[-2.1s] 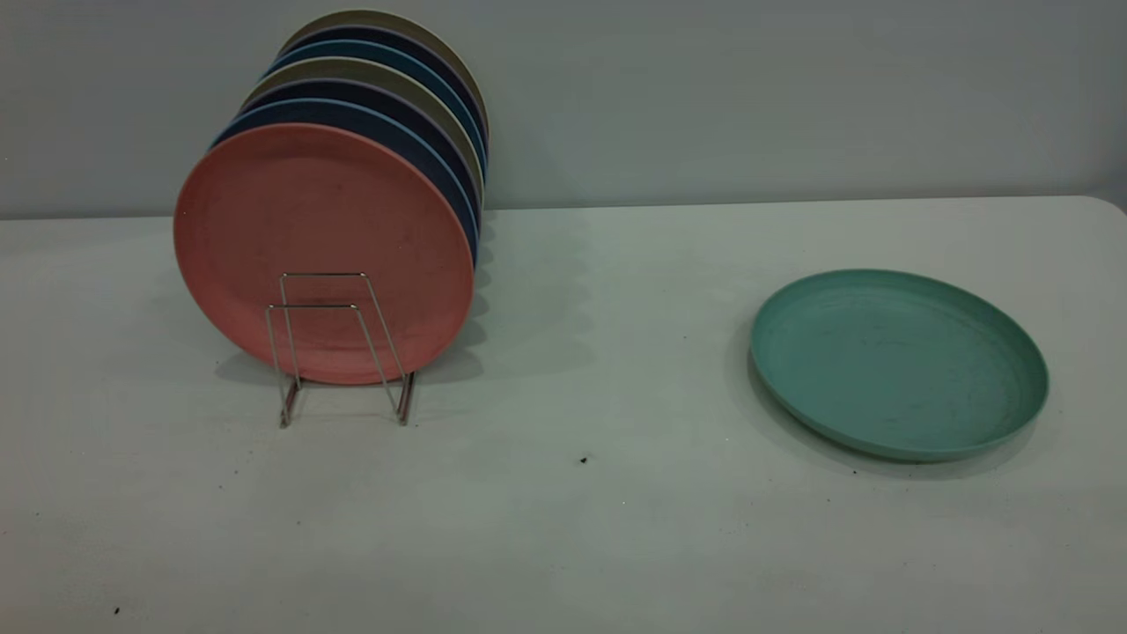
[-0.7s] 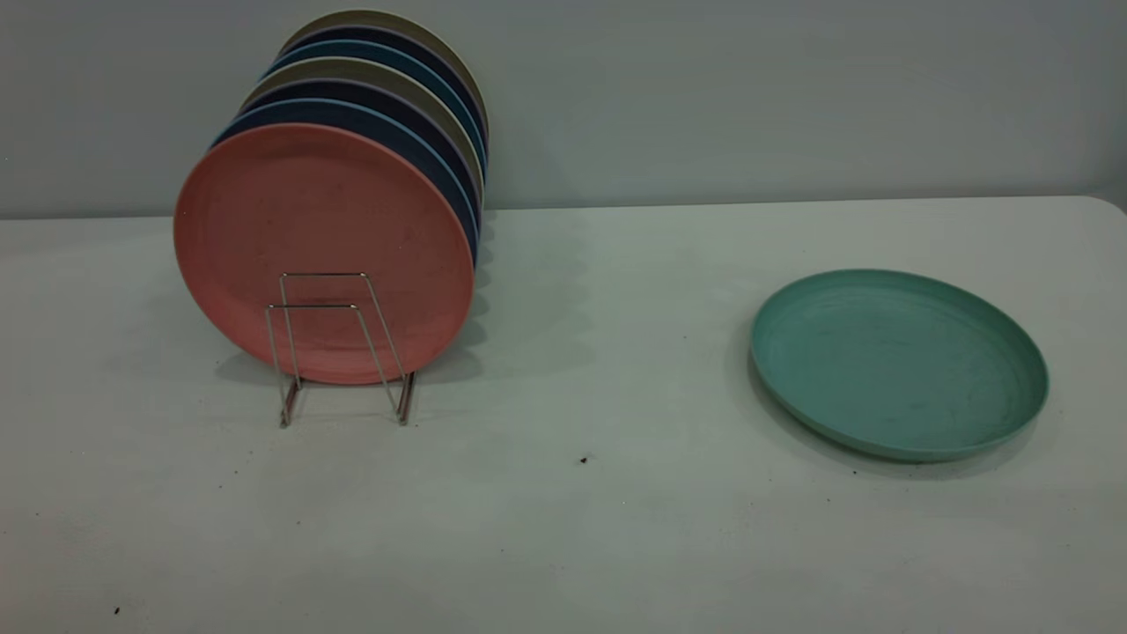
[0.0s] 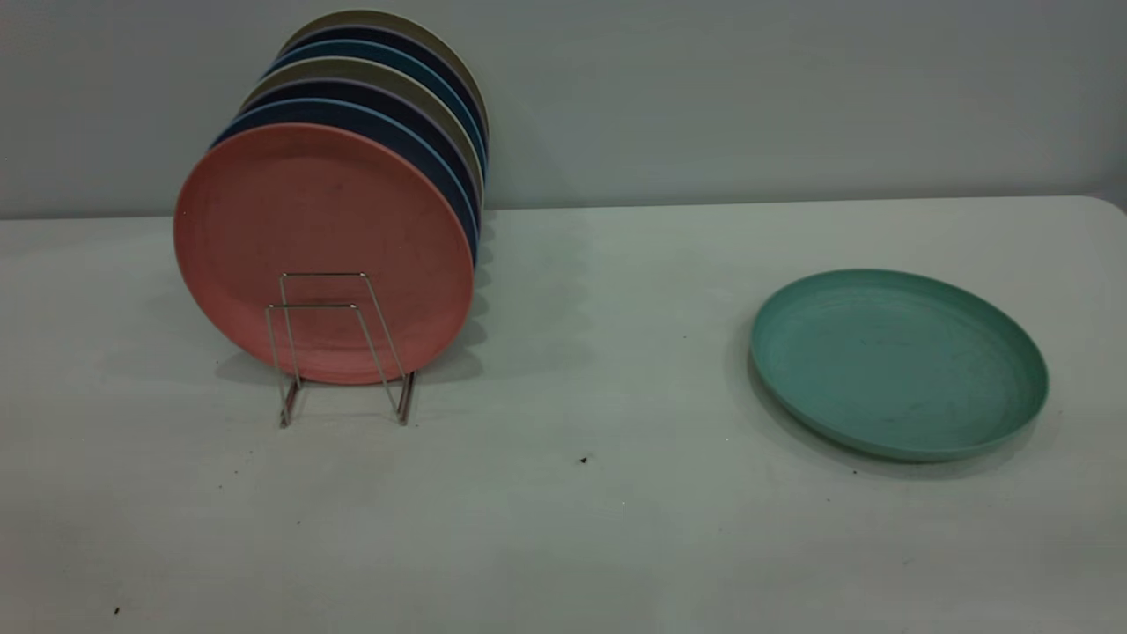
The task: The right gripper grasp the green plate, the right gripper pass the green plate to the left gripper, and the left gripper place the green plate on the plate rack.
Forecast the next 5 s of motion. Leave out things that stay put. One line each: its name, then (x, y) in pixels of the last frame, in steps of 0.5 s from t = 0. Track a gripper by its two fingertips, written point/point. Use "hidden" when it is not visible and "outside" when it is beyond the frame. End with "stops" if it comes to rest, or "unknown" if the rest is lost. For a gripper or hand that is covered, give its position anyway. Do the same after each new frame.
green plate: (900, 365) (900, 365) (900, 365) (900, 365) (897, 364) (881, 365) (801, 362) (694, 337) (636, 313) (588, 290) (540, 268)
robot's left gripper: outside outside (165, 177)/(232, 168) (414, 280)/(474, 276) (431, 281)/(491, 277) (431, 279)/(490, 275) (451, 301)/(513, 289) (464, 326)/(525, 309) (501, 302)/(552, 286) (520, 291)/(529, 288) (457, 242)/(465, 240)
robot's right gripper: outside outside (990, 272)/(1053, 284) (1027, 324)/(1080, 349) (998, 365)/(1044, 392) (985, 379)/(1009, 395) (911, 373)/(912, 374) (808, 322)/(809, 323) (761, 311)/(761, 312) (746, 298)/(755, 305) (821, 27)/(860, 60)

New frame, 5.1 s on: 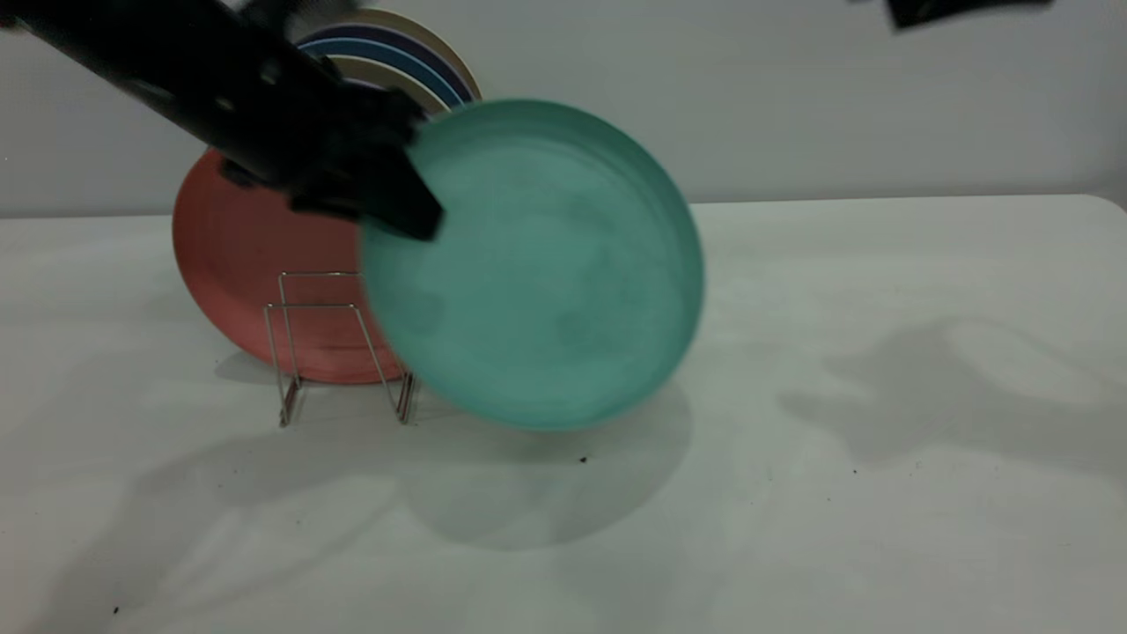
green plate: (532, 264) (406, 205) (281, 145) (235, 132) (243, 150) (260, 198) (294, 269) (301, 285) stops
robot's left gripper: (433, 226)/(440, 225) (241, 79)/(244, 85) (205, 10)/(204, 21) outside (214, 27)/(213, 38) (234, 87)/(233, 97) (256, 104)/(254, 145) (245, 88)/(249, 140) (205, 12)/(215, 66) outside outside
robot's right gripper: outside/(889, 16) outside outside outside outside outside outside outside outside outside outside

